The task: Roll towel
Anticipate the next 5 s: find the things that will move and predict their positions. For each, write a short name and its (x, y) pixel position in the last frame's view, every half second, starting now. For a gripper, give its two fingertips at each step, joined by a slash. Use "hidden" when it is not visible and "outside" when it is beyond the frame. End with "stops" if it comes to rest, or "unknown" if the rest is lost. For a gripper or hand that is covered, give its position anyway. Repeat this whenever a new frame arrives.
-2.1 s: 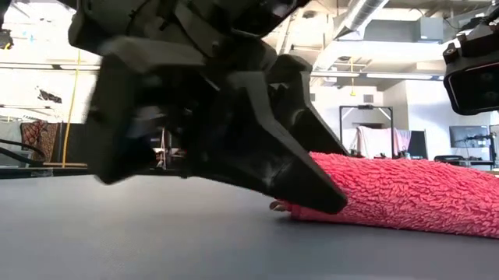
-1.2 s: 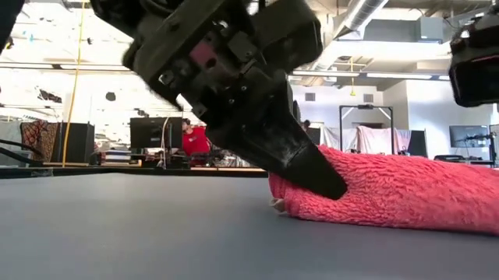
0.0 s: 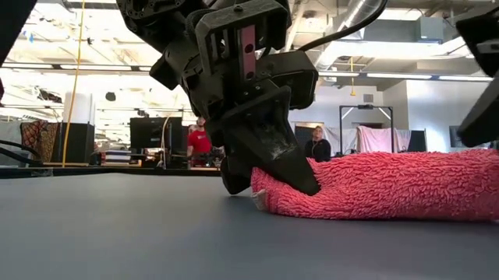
pink rolled towel: (384, 187) (384, 187) (384, 187) (384, 187) (380, 190) (374, 188) (370, 184) (370, 184) (371, 184) (379, 185) (380, 185)
left gripper: (315, 191)/(308, 184) (315, 191)/(308, 184) (314, 191)/(307, 184) (313, 191)/(306, 184) (313, 191)/(306, 184) (300, 179)/(289, 174) (215, 187)/(217, 177) (259, 104)/(258, 98) (378, 147)/(374, 136) (405, 212)/(397, 173) (405, 216)/(396, 185)
right gripper: (467, 143)/(461, 135) (469, 163)/(464, 157) (467, 92)/(461, 85) (465, 111)/(459, 104) (497, 199)/(453, 177) (488, 217)/(466, 195) (485, 218)/(470, 198) (485, 217)/(468, 198) (482, 214)/(462, 195) (478, 180)/(458, 168) outside

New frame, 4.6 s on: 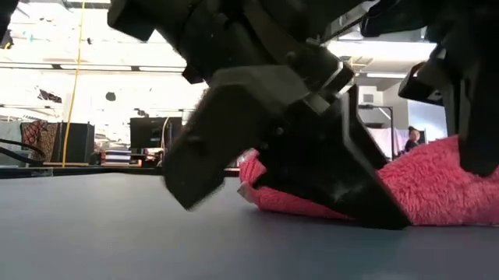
pink rolled towel: (380, 185) (379, 185) (291, 158) (97, 86) (12, 154) (16, 174) (26, 175) (25, 167) (34, 174) (29, 174) (24, 174)
left gripper: (405, 224)/(396, 179) (404, 213)/(396, 187) (308, 164)/(305, 152) (121, 91)/(122, 84) outside outside outside outside (41, 112)/(36, 107) (49, 113)/(45, 108) (57, 114)/(54, 108)

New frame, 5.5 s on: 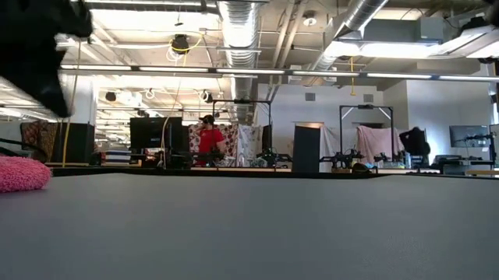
left gripper: (66, 115)/(63, 108) (157, 23)/(161, 16) (145, 0)/(142, 0) (119, 50)/(118, 46) (107, 58)/(106, 54) stops
right gripper: outside outside (357, 40)/(358, 36) (364, 99)/(365, 95) (368, 109)/(369, 105) stops

